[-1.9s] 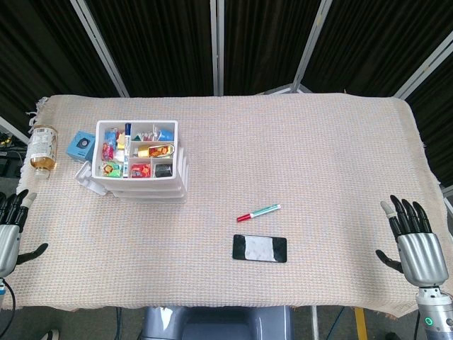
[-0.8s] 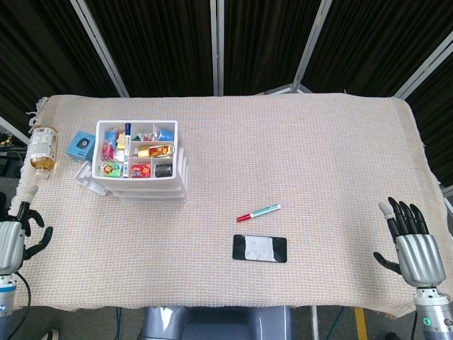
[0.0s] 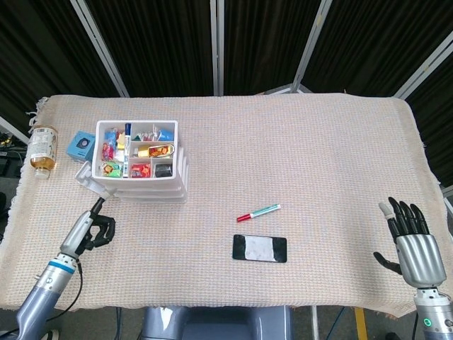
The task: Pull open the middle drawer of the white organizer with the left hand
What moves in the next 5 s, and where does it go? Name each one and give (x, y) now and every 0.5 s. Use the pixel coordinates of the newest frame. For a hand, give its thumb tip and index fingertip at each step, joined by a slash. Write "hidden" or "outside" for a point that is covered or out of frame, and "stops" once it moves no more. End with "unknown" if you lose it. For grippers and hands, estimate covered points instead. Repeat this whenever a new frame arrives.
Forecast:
left robot hand: (112, 222)/(113, 190) (131, 217)/(134, 186) (142, 217)/(143, 187) (146, 217)/(150, 190) (147, 217)/(152, 190) (148, 215)/(151, 188) (150, 214)/(155, 189) (151, 217)/(156, 194) (147, 222)/(157, 205) (136, 225)/(147, 208) (121, 224)/(130, 202)

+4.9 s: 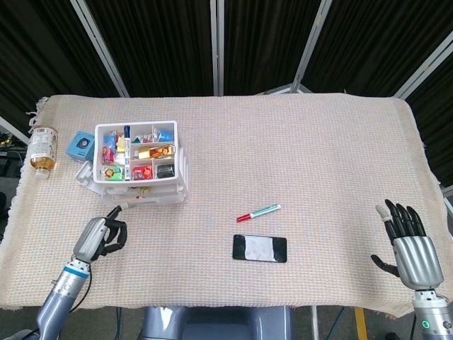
clear plastic organizer drawer: (144, 195) (144, 195) (144, 196) (144, 199) (143, 203) (142, 206) stops
small white trinket with black loop: (123, 188) (123, 188) (123, 190) (123, 194) (123, 203) (123, 209) stops
left robot hand: (124, 225)/(134, 205) (109, 217)/(115, 191) (112, 217)/(121, 198) (115, 219)/(127, 207) (115, 230)/(127, 218) (114, 236)/(127, 225) (114, 237)/(126, 223) (110, 236)/(122, 213) (105, 229)/(108, 206) (111, 221)/(114, 201) (116, 218)/(119, 200)

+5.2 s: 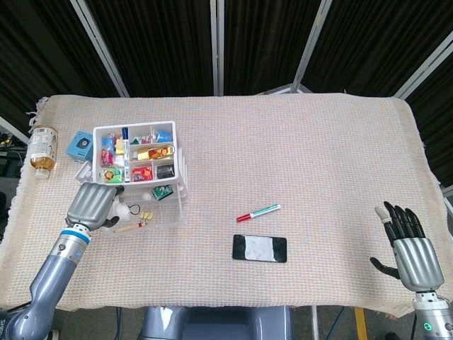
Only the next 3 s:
small white trinket with black loop: (123, 210) (125, 212) (125, 210) (123, 205) (96, 209) (76, 210) (90, 243)
left robot hand: (118, 218)/(121, 200) (121, 220)/(125, 203) (123, 211)/(127, 202) (119, 204)/(125, 198) (91, 208)/(97, 200) (70, 215)/(74, 203) (74, 227)/(70, 192)

